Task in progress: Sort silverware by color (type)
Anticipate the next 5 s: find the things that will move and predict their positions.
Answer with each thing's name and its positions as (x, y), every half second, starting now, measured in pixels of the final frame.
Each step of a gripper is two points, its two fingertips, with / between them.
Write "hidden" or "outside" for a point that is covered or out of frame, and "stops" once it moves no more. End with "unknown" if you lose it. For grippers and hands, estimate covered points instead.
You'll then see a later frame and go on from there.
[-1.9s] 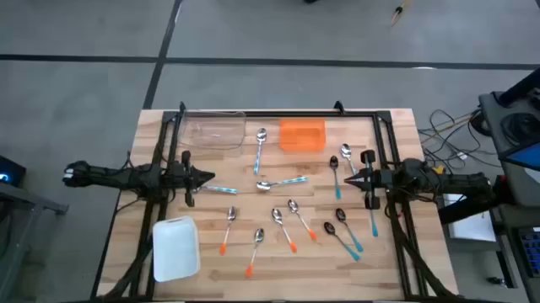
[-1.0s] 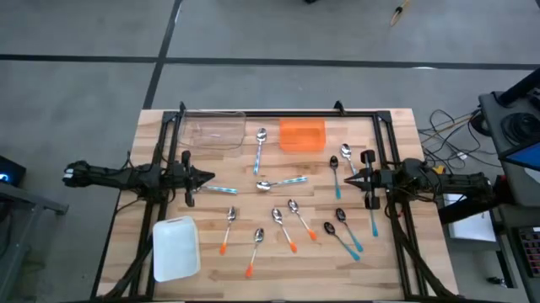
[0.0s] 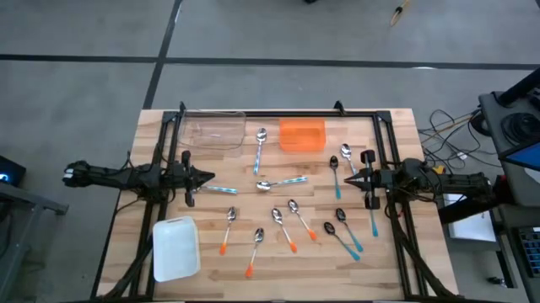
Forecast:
robot's left gripper: (215, 175)/(215, 175) (215, 175)/(215, 175) (215, 175)/(215, 175) (215, 175)/(215, 175) (215, 175)/(215, 175) (208, 161)/(208, 161) (214, 163)/(214, 163) (227, 164)/(227, 164) (240, 156)/(240, 156) (240, 139)/(240, 139) (238, 137)/(238, 137)
robot's right gripper: (339, 184)/(339, 184) (339, 184)/(339, 184) (339, 184)/(339, 184) (339, 184)/(339, 184) (339, 184)/(339, 184) (341, 181)/(341, 181) (336, 153)/(336, 153) (342, 137)/(342, 137) (333, 135)/(333, 135) (346, 170)/(346, 170) (344, 174)/(344, 174)

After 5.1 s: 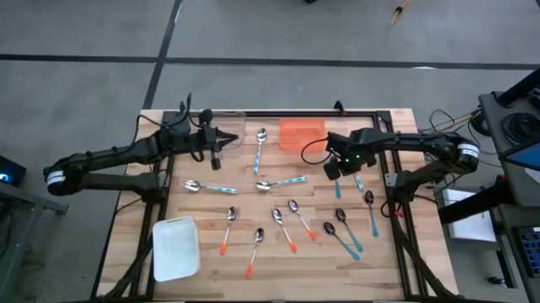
black spoon with teal handle: (336, 176) (336, 176) (336, 176) (336, 176) (336, 176) (336, 176) (328, 169) (317, 161) (295, 147) (254, 124) (229, 114)
robot's left gripper: (238, 137)/(238, 137) (238, 134)/(238, 134) (238, 132)/(238, 132) (238, 132)/(238, 132) (238, 132)/(238, 132) (238, 132)/(238, 132) (238, 132)/(238, 132) (238, 132)/(238, 132) (237, 131)/(237, 131) (226, 129)/(226, 129) (206, 129)/(206, 129)
robot's right gripper: (343, 175)/(343, 175) (339, 176)/(339, 176) (337, 179)/(341, 178) (330, 172)/(336, 171) (331, 173)/(337, 172) (331, 173)/(337, 172) (333, 173)/(333, 173) (326, 171)/(326, 171) (283, 139)/(283, 139) (241, 115)/(241, 115) (220, 105)/(220, 105)

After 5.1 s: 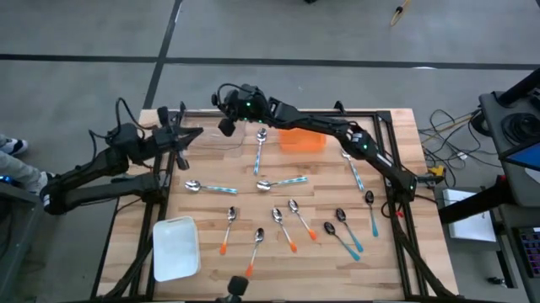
black spoon with teal handle: (227, 114) (223, 125) (223, 129) (225, 132) (226, 135) (227, 136) (227, 136) (225, 140) (221, 146) stops
robot's left gripper: (204, 129)/(204, 129) (203, 130)/(203, 130) (203, 128)/(203, 128) (203, 128)/(203, 128) (203, 128)/(203, 128) (203, 128)/(203, 128) (203, 128)/(203, 128) (203, 128)/(203, 128) (203, 128)/(203, 128) (208, 127)/(208, 127) (225, 129)/(225, 129)
robot's right gripper: (219, 107)/(219, 106) (212, 117)/(212, 117) (215, 123)/(215, 123) (218, 126)/(218, 126) (220, 128)/(220, 128) (220, 128)/(220, 128) (221, 129)/(221, 129) (220, 132)/(221, 129) (221, 129)/(222, 127) (243, 137)/(244, 134) (260, 160)/(261, 157)

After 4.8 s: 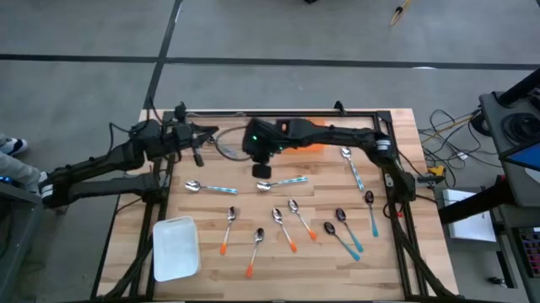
robot's left gripper: (219, 128)/(219, 128) (230, 135)/(230, 135) (231, 144)/(231, 144) (241, 152)/(241, 152) (242, 155)/(242, 155) (243, 167)/(243, 167) (244, 173)/(244, 173) (245, 176)/(245, 176) (249, 178)/(249, 178) (249, 178)/(249, 178) (249, 169)/(249, 169)
robot's right gripper: (252, 156)/(252, 153) (272, 163)/(273, 161) (285, 169)/(285, 166) (302, 177)/(303, 174) (312, 179)/(313, 177) (311, 179)/(313, 177) (310, 188)/(314, 184) (315, 206)/(318, 203) (330, 221)/(334, 219) (336, 214)/(337, 209) (302, 186)/(302, 181)

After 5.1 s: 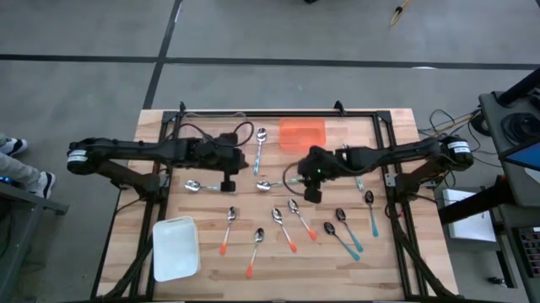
silver spoon with blue patterned handle: (281, 183) (281, 183) (281, 183) (281, 183) (281, 184) (282, 183) (285, 179) (296, 163) (310, 136) (318, 122) (314, 123)
robot's left gripper: (248, 165)/(248, 165) (243, 160)/(243, 160) (231, 155)/(231, 155) (226, 153)/(226, 153) stops
robot's right gripper: (298, 181)/(298, 175) (283, 174)/(284, 168) (280, 182)/(280, 176) (280, 187)/(280, 178) (280, 187)/(280, 182) (280, 187)/(280, 187) (281, 181)/(281, 180) (296, 164)/(296, 164) (309, 132)/(309, 131) (316, 122)/(316, 121) (311, 123)/(311, 123)

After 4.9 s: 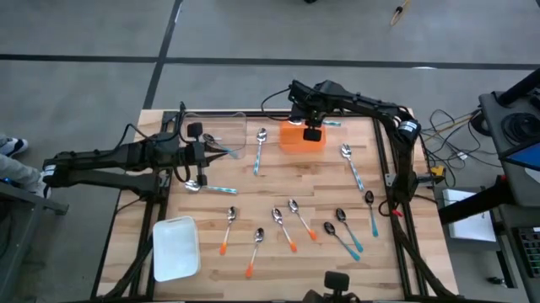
silver spoon with blue patterned handle: (314, 122) (313, 125) (313, 128) (311, 129) (311, 130) (311, 131) (309, 136) (309, 136) (306, 137) stops
robot's right gripper: (311, 123)/(311, 122) (310, 125)/(310, 125) (310, 129)/(310, 129) (308, 129)/(308, 129) (307, 132)/(307, 131) (309, 133)/(309, 132) (307, 138)/(307, 137) (306, 138)/(306, 137) (305, 138)/(305, 135) (302, 134)/(303, 131) (290, 144)/(291, 141)

